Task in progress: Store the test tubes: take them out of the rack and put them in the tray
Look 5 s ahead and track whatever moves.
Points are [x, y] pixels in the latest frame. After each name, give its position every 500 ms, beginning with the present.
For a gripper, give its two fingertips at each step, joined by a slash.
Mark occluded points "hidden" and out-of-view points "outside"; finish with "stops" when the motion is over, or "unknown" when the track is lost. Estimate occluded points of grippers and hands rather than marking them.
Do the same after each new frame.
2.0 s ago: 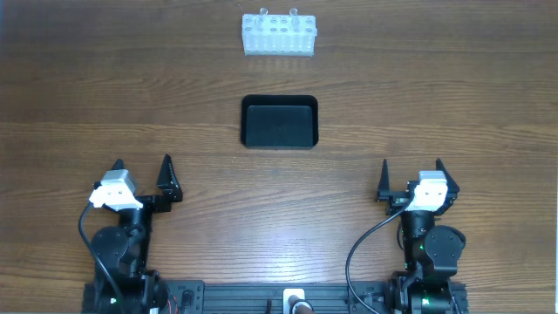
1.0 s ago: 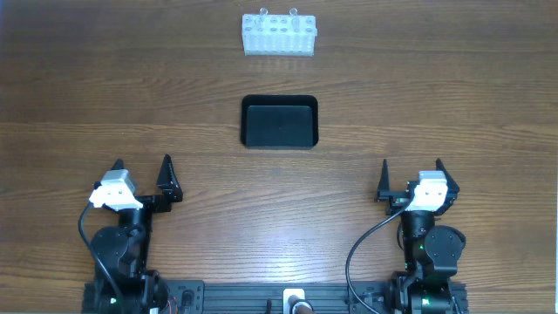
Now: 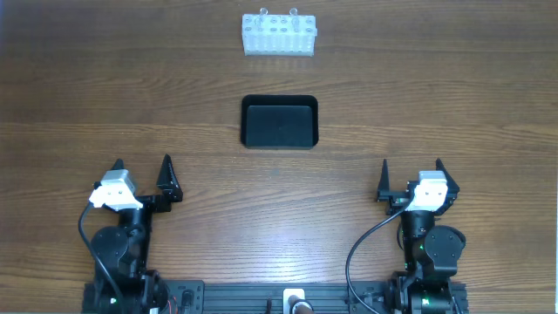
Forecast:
robot's left gripper: [124, 160]/[167, 155] [124, 160]/[167, 155] [124, 160]/[167, 155] [107, 136]/[155, 129] [130, 57]/[183, 58] [205, 34]/[250, 41] [232, 11]/[273, 16] [242, 2]/[281, 6] [244, 7]/[282, 11] [246, 13]/[282, 15] [247, 15]/[280, 17]

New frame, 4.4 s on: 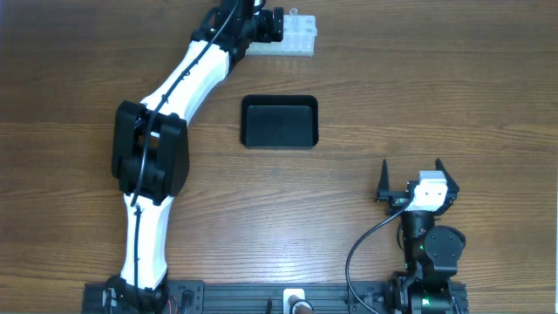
robot's left gripper: [246, 12]/[282, 14] [247, 14]/[281, 16] [249, 17]/[277, 19] [255, 17]/[271, 18] [258, 18]/[268, 18] [258, 17]/[268, 17] [261, 18]/[267, 18] [261, 18]/[270, 19] [262, 18]/[272, 19] [262, 12]/[273, 13] [265, 14]/[273, 15]

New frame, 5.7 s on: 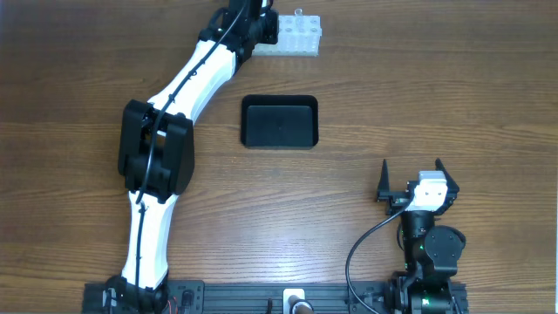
clear glass test tube: hidden hidden hidden [258, 59] [256, 74] [252, 100] [254, 114] [258, 119] [259, 121] [261, 123] [272, 125]
robot's left gripper: [267, 15]/[271, 15] [266, 17]/[270, 17] [264, 3]/[268, 3] outside [253, 64]/[257, 64] [251, 84]/[255, 83] [254, 94]/[259, 94] [261, 101]/[265, 101] [262, 101]/[266, 101] stops

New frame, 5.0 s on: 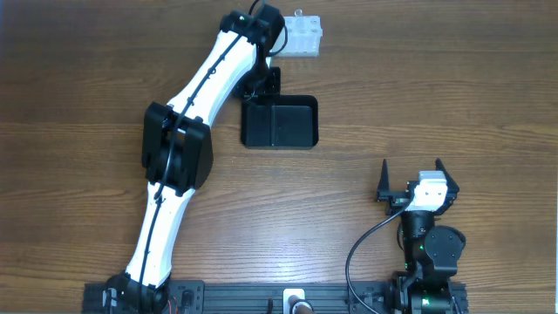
clear glass test tube: [273, 125] [275, 125] [270, 125] [264, 125] [255, 125] [250, 125] stops
robot's left gripper: [260, 102]/[269, 101] [263, 43]/[290, 42] [254, 8]/[286, 7] outside [251, 3]/[281, 4] [255, 6]/[279, 7] [260, 6]/[274, 7] [263, 6]/[272, 7] [266, 7]/[270, 7] [267, 5]/[272, 5] outside

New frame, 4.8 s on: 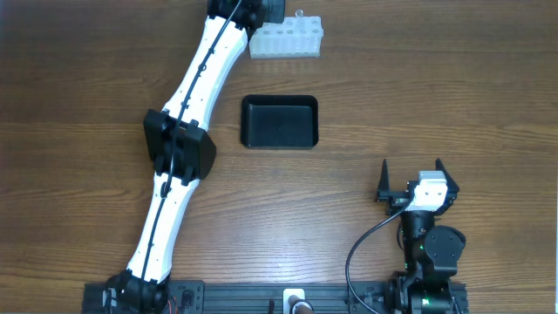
clear glass test tube: hidden hidden [256, 63] [259, 81] [259, 107] [259, 116] [260, 120] [260, 124] [261, 125] [264, 125] [268, 125]
robot's left gripper: outside outside [256, 0]/[261, 0] [259, 62]/[264, 62] [265, 78]/[270, 78] [262, 93]/[266, 93] [263, 99]/[267, 99] [262, 104]/[267, 104] [263, 104]/[268, 104] [261, 105]/[269, 105] [257, 80]/[275, 79]

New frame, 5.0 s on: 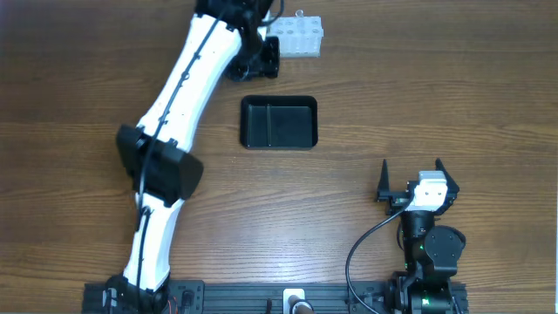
clear glass test tube: [269, 125] [268, 125] [266, 125] [262, 125] [257, 126] stops
robot's left gripper: [257, 77]/[275, 75] [234, 43]/[262, 40] [188, 59]/[237, 50] [142, 88]/[189, 76] [92, 102]/[142, 91] [101, 120]/[151, 117] [106, 138]/[152, 136] [117, 155]/[160, 150] [122, 160]/[166, 155] stops

